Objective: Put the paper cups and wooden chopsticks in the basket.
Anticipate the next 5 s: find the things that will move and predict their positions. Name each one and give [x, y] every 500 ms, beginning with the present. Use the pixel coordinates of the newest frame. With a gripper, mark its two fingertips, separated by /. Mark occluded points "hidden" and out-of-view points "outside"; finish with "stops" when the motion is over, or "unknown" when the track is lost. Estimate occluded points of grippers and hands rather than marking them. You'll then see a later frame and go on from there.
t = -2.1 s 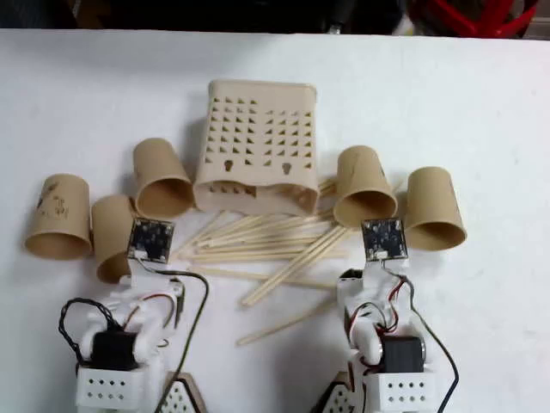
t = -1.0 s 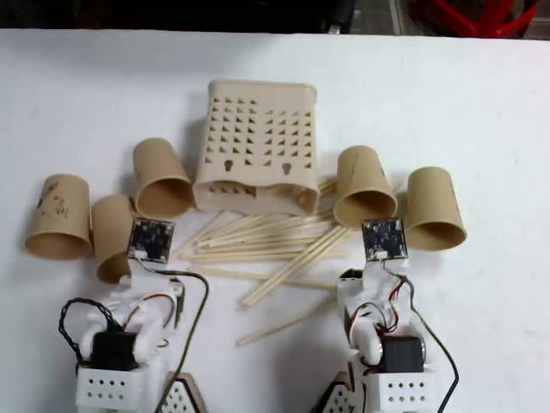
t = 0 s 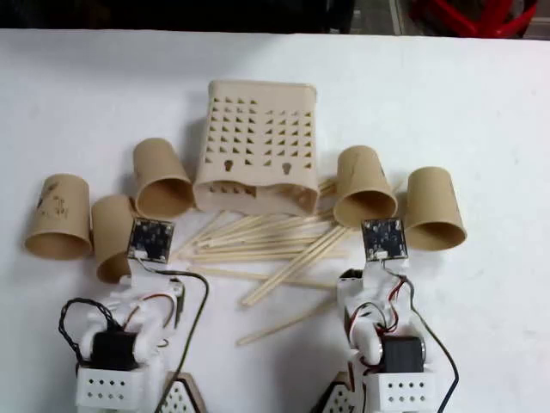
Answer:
beige plastic basket: [258, 148] [258, 148] [258, 148] [258, 148] [258, 148] [258, 148] [258, 148] [256, 146] [244, 148] [248, 168] [252, 185]
brown paper cup: [162, 179] [162, 179] [162, 179] [162, 179] [162, 179] [162, 179] [162, 179] [162, 179] [146, 182] stops
brown paper cup: [120, 238] [120, 238] [120, 238] [122, 238] [123, 237] [123, 237] [123, 237] [123, 237] [112, 240] stops
brown paper cup: [60, 218] [60, 218] [60, 218] [60, 218] [60, 218] [60, 218] [60, 218] [60, 218] [51, 219] stops
left gripper: [155, 262]/[163, 264] [155, 262]/[163, 264] [156, 262]/[164, 264] [136, 260]/[144, 260] [126, 259]/[135, 259] [120, 258]/[129, 258] stops
right gripper: [371, 261]/[380, 260] [371, 261]/[380, 260] [371, 261]/[380, 260] [338, 269]/[347, 266] [334, 251]/[350, 245] [336, 228]/[363, 217] [302, 196]/[340, 171] [297, 185]/[316, 172] [293, 158]/[304, 151] [298, 156]/[309, 148] [305, 166]/[317, 158]

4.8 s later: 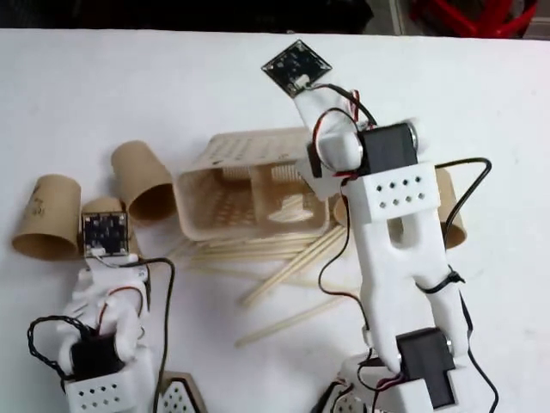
beige plastic basket: [252, 184] [253, 181] [253, 154] [242, 133] stops
brown paper cup: [364, 188] [364, 188] [364, 188] [364, 188] [364, 188] [364, 188] [363, 188] [356, 192] [362, 198] [370, 163] [333, 120]
wooden chopstick: [321, 242] [321, 242] [321, 242] [321, 242] [321, 242] [321, 242] [320, 244] [311, 245] [306, 245] stops
right gripper: [304, 168]/[315, 159] [309, 161]/[320, 152] [316, 138]/[332, 127] [320, 126]/[349, 112] [338, 156]/[368, 153] [356, 186]/[386, 194] [356, 203]/[389, 213] [360, 205]/[380, 210] [383, 195]/[390, 191] [396, 159]/[403, 155] [367, 117]/[374, 113]

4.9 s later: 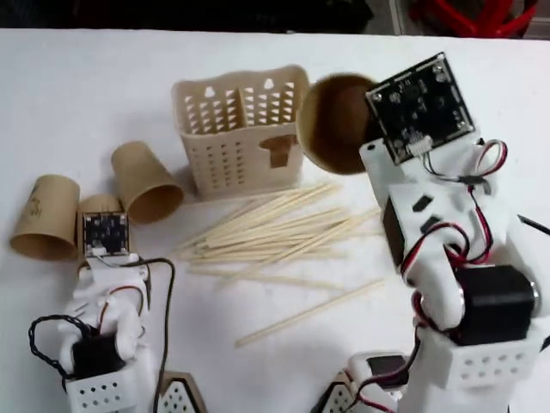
brown paper cup: [343, 127] [296, 89] [266, 80] [270, 92] [275, 103] stops
brown paper cup: hidden hidden [433, 209] [433, 209] [433, 209] [433, 209] [433, 209] [431, 211] [426, 206] [405, 173] [343, 132]
right gripper: [376, 125]/[384, 120] [328, 88]/[336, 83] [295, 76]/[302, 72] [339, 92]/[359, 82] [383, 108]/[415, 91] [407, 215]/[440, 194] [430, 231]/[462, 217] [440, 222]/[459, 214] [446, 208]/[454, 204] [430, 169]/[438, 165] [380, 130]/[388, 126]

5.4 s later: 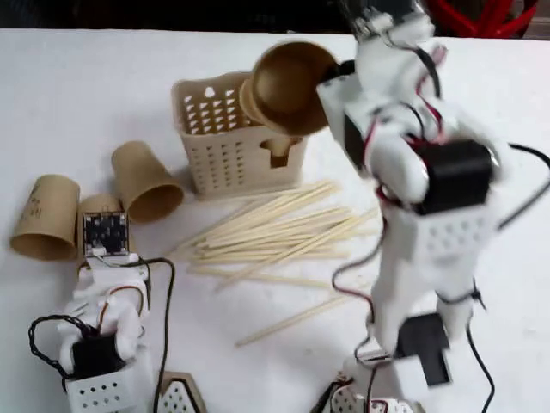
brown paper cup: [293, 89] [281, 90] [268, 91] [266, 90] [272, 96] stops
brown paper cup: [146, 182] [146, 182] [146, 182] [146, 182] [146, 182] [146, 182] [146, 182] [146, 182] [146, 182] [148, 181] [155, 173]
left gripper: [119, 258]/[127, 258] [119, 258]/[127, 258] [119, 258]/[127, 258] [119, 258]/[127, 258] [119, 258]/[127, 258] [114, 256]/[122, 256] [104, 245]/[113, 246] [98, 215]/[109, 219] [104, 188]/[126, 199] [116, 184]/[140, 196] [129, 180]/[138, 184]
right gripper: [330, 87]/[338, 83] [317, 86]/[328, 80] [304, 85]/[318, 77] [280, 90]/[300, 80] [282, 88]/[303, 77] [317, 119]/[337, 110] [342, 170]/[358, 163] [351, 216]/[362, 212] [368, 225]/[377, 223] [376, 226]/[384, 225] [376, 226]/[384, 225]

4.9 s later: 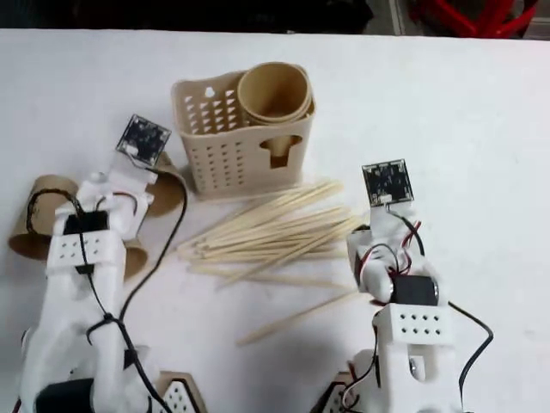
brown paper cup: [152, 180] [168, 145] [184, 110] [214, 92] [264, 99] [287, 83] [273, 88] stops
left gripper: [127, 186]/[136, 190] [136, 156]/[144, 160] [146, 127]/[153, 130] [173, 107]/[180, 110] [229, 103]/[236, 106] [254, 78]/[263, 83] [217, 77]/[239, 84] [179, 111]/[204, 122] [135, 170]/[162, 186] [92, 228]/[121, 250] [87, 242]/[107, 258]

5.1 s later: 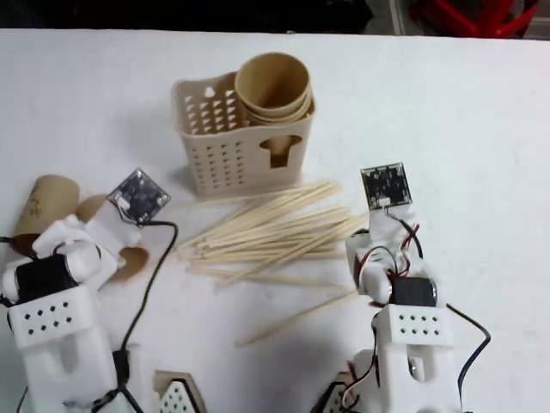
brown paper cup: [111, 238] [111, 237] [127, 225] [143, 213] [165, 192] [212, 133] [255, 84] [278, 78] [276, 80] [274, 82] [272, 84]
brown paper cup: [47, 219] [47, 219] [43, 219] [39, 219] stops
left gripper: [88, 243]/[106, 257] [91, 242]/[99, 249] [104, 228]/[112, 234] [117, 214]/[125, 219] [137, 191]/[144, 195] [180, 131]/[187, 135] [220, 80]/[227, 85] [244, 69]/[252, 73] [205, 73]/[218, 80] [165, 78]/[184, 86] [125, 83]/[150, 93]

